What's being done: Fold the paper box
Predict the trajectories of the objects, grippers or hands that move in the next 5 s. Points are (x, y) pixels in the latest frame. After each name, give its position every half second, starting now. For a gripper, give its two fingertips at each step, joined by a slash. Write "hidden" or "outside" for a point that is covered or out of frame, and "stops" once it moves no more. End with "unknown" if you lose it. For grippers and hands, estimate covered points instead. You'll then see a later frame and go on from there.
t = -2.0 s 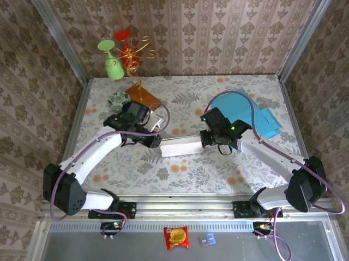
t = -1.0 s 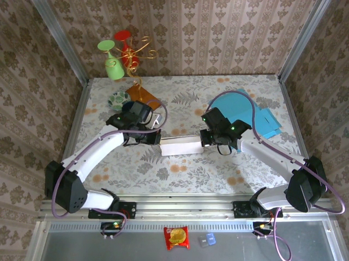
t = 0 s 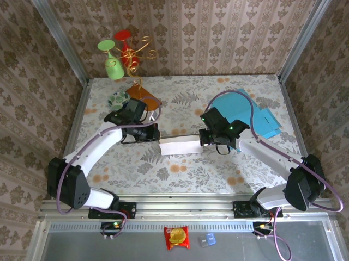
robot's left gripper: (159, 139)/(159, 139) (159, 139)/(159, 139) (157, 141)/(158, 141) (156, 142)/(156, 142) (156, 141)/(156, 141) (156, 141)/(156, 141) (157, 141)/(158, 142) (157, 141)/(158, 142) (151, 139)/(156, 137) (155, 142)/(157, 135) (157, 146)/(159, 138)
robot's right gripper: (204, 137)/(204, 137) (204, 137)/(204, 137) (202, 137)/(203, 137) (201, 138)/(201, 137) (201, 138)/(201, 138) (195, 139)/(203, 140) (200, 132)/(206, 145) (201, 136)/(202, 144) stops

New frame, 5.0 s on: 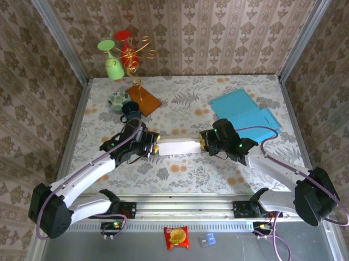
white cardboard box: (179, 146) (179, 146) (179, 145) (179, 145) (178, 144) (178, 149) (179, 154) (179, 154) (176, 154) (157, 152) (137, 152)
robot's left gripper: (157, 146)/(159, 138) (156, 144)/(157, 140) (156, 142)/(156, 140) (156, 142)/(156, 141) (155, 139)/(155, 138) (156, 150)/(156, 149) (153, 164)/(155, 160) (160, 137)/(164, 135) (154, 128)/(158, 128) (138, 126)/(142, 126) (132, 132)/(138, 131)
robot's right gripper: (200, 136)/(201, 142) (200, 136)/(201, 142) (200, 138)/(201, 142) (200, 141)/(200, 142) (198, 140)/(199, 143) (197, 153)/(199, 156) (201, 155)/(206, 162) (198, 149)/(206, 154) (191, 155)/(198, 158) (173, 153)/(178, 153) (153, 151)/(159, 151)

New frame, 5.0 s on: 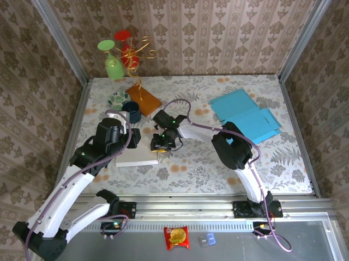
white cardboard box: (137, 152) (130, 153) stops
blue and white cardboard box blank: (245, 120) (245, 120) (245, 120) (245, 120) (230, 121) (208, 127) (203, 126) (203, 127) (203, 132) (202, 136) (202, 136)
robot's left gripper: (132, 131)/(138, 131) (115, 129)/(134, 123) (143, 125)/(156, 121) (181, 126)/(191, 122) (181, 130)/(191, 125) (174, 138)/(183, 131) (174, 144)/(182, 134) (178, 152)/(184, 141) (172, 158)/(177, 146) (174, 161)/(178, 150) (176, 158)/(178, 149)
robot's right gripper: (154, 151)/(159, 151) (148, 150)/(154, 151) (201, 120)/(207, 123) (236, 125)/(239, 130) (223, 129)/(225, 134) (196, 133)/(197, 139) (210, 112)/(210, 119) (227, 121)/(229, 127) (227, 138)/(228, 143) stops

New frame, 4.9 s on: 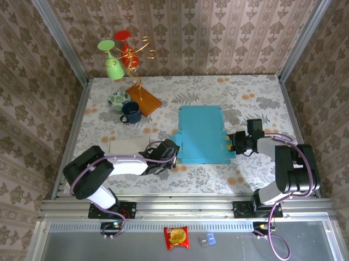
blue and white cardboard box blank: (202, 136) (203, 134) (203, 130) (205, 125) (206, 121) (207, 117) (213, 108) (218, 116) (212, 123) (210, 126) (210, 126)
robot's left gripper: (176, 158)/(178, 149) (175, 154)/(175, 152) (174, 148)/(175, 147) (180, 136)/(180, 136) (180, 135)/(180, 134) (179, 136)/(180, 132) (164, 116)/(171, 113) (179, 118)/(185, 123) (177, 115)/(185, 123) (183, 114)/(186, 117) (185, 121)/(185, 121)
robot's right gripper: (226, 139)/(227, 145) (226, 140)/(227, 145) (227, 137)/(228, 144) (211, 142)/(213, 155) (208, 136)/(208, 142) (209, 133)/(210, 133) (223, 102)/(223, 102) (226, 100)/(226, 101) (213, 97)/(213, 97) (211, 99)/(211, 100) (213, 94)/(215, 104)

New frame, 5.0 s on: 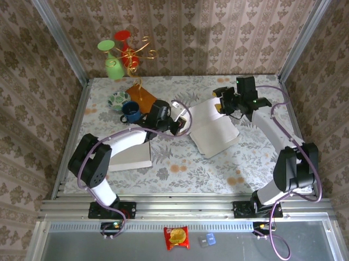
robot's left gripper: (185, 121)/(185, 121) (185, 122)/(185, 123) (183, 124)/(184, 124) (183, 126)/(183, 126) (182, 126)/(183, 127) (178, 123)/(181, 126) (170, 120)/(175, 123) (170, 129)/(174, 131) (178, 131)/(181, 133) (185, 131)/(188, 133) (185, 129)/(190, 132)
robot's right gripper: (213, 94)/(215, 104) (205, 98)/(207, 103) (206, 101)/(207, 103) (205, 101)/(205, 104) (204, 103)/(205, 105) (204, 106)/(204, 107) (204, 107)/(204, 107) (204, 109)/(204, 109) stops

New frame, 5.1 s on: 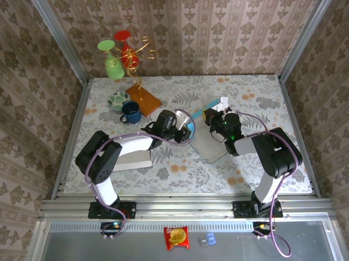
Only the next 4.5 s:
blue and white cardboard box blank: (211, 132) (211, 133) (211, 133) (210, 135) (210, 136) (210, 137) (210, 138) (206, 138) (197, 137) (187, 137)
robot's left gripper: (185, 128)/(190, 131) (185, 128)/(189, 131) (185, 128)/(189, 130) (185, 125)/(188, 126) (185, 125)/(186, 125) (185, 124)/(186, 125) (185, 124)/(186, 124) (183, 124)/(184, 124) (177, 122)/(177, 122) (168, 118)/(168, 118)
robot's right gripper: (203, 110)/(203, 110) (203, 111)/(203, 112) (204, 112)/(204, 112) (204, 112)/(204, 112) (205, 113)/(205, 113) (205, 114)/(205, 116) (207, 109)/(209, 118) (226, 110)/(231, 115) (235, 115)/(243, 115) (229, 123)/(235, 125)

